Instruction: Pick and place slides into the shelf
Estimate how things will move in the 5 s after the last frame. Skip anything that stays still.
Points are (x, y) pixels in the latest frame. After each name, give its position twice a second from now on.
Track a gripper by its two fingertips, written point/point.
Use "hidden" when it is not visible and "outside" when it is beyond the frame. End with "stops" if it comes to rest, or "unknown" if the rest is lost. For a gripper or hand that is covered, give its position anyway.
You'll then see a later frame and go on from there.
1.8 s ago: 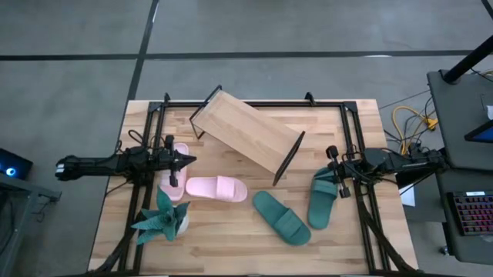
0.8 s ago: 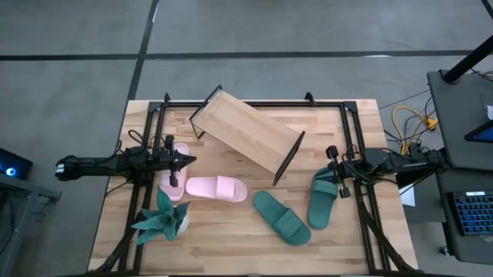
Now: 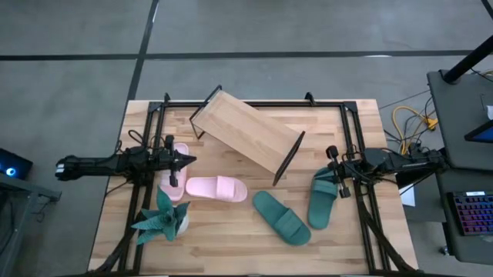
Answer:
robot's right gripper: (315, 178)/(314, 177) (315, 178)/(314, 177) (315, 178)/(314, 177) (315, 178)/(314, 177) (316, 176)/(315, 175) (324, 167)/(324, 165) (298, 172)/(297, 162) (291, 169)/(288, 160) (302, 194)/(302, 185) (309, 214)/(309, 208) (323, 200)/(324, 195)

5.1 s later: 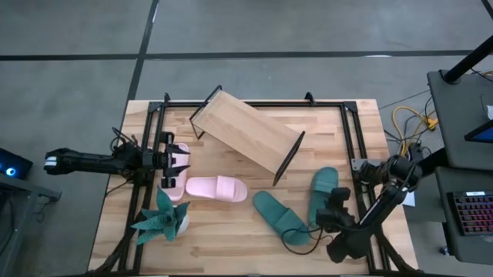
green slide sandal: (323, 197) (323, 197) (323, 197) (324, 196) (325, 195) (320, 198) (310, 204) (299, 207) (284, 203) (276, 198) (272, 194)
robot's left gripper: (194, 156)/(194, 166) (195, 156)/(195, 166) (196, 157)/(197, 167) (197, 157)/(197, 167) (196, 157)/(197, 167) (197, 157)/(197, 167) (196, 157)/(197, 167) (196, 157)/(197, 167) (193, 159)/(193, 170) (208, 167)/(209, 176) (235, 165)/(235, 174)
robot's right gripper: (325, 200)/(327, 193) (323, 202)/(325, 194) (326, 195)/(328, 188) (326, 188)/(328, 183) (328, 186)/(328, 185) (320, 186)/(320, 186) (310, 190)/(310, 190) (300, 194)/(300, 194) (288, 189)/(288, 188) (269, 183)/(269, 183) (270, 182)/(270, 181)

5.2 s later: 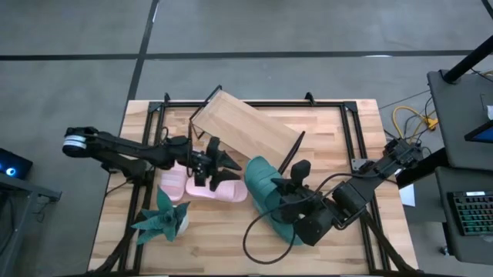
green slide sandal: (270, 192) (271, 191) (270, 187) (270, 181) (268, 153) (263, 130) (255, 122) (257, 122) (262, 122) stops
robot's left gripper: (241, 169)/(241, 177) (250, 176)/(249, 183) (250, 174)/(250, 179) (250, 171)/(250, 174) (248, 148)/(248, 150) (237, 128)/(238, 130) (231, 122)/(232, 124) (231, 124)/(233, 126) (240, 123)/(241, 125) stops
robot's right gripper: (272, 180)/(272, 180) (272, 178)/(272, 177) (271, 173)/(271, 173) (271, 171)/(272, 170) (274, 168)/(276, 162) (286, 150)/(289, 146) (280, 157)/(283, 149) (269, 150)/(273, 136) (270, 142)/(273, 128) (276, 136)/(280, 122) (277, 132)/(279, 122)

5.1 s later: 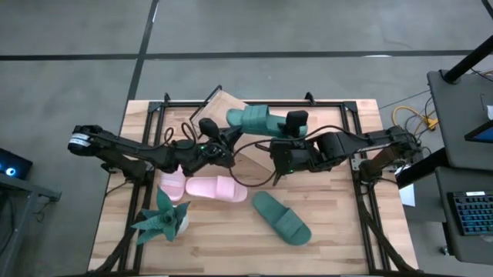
green slide sandal: (265, 122) (273, 120) (272, 132) (263, 150) (262, 155) (262, 156) (262, 153) (263, 149) (264, 141) (267, 136) (269, 137)
robot's left gripper: (241, 126)/(242, 128) (234, 124)/(236, 128) (226, 146)/(226, 152) (223, 147)/(222, 154) (236, 155)/(235, 161) (248, 151)/(248, 157) (251, 153)/(251, 154) (247, 142)/(247, 142) (249, 140)/(249, 140) (256, 139)/(256, 139) (260, 140)/(260, 140)
robot's right gripper: (277, 131)/(278, 124) (287, 127)/(287, 124) (295, 127)/(295, 124) (277, 154)/(276, 152) (277, 158)/(276, 156) (276, 159)/(276, 156) (276, 161)/(276, 158) (277, 159)/(278, 150) (295, 129)/(301, 123) (302, 123)/(308, 119) (306, 120)/(312, 116)

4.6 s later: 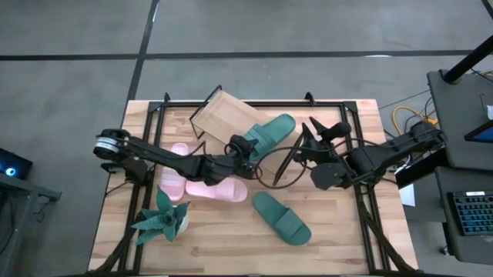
green slide sandal: (268, 137) (269, 137) (271, 138) (274, 141) (275, 144) (278, 144) (279, 144) (279, 147) (281, 150) stops
robot's left gripper: (257, 140)/(257, 140) (258, 139)/(258, 139) (264, 143)/(264, 143) (265, 147)/(265, 147) (266, 150)/(266, 150) (271, 152)/(271, 152) (272, 153)/(272, 153) (273, 152)/(272, 158) stops

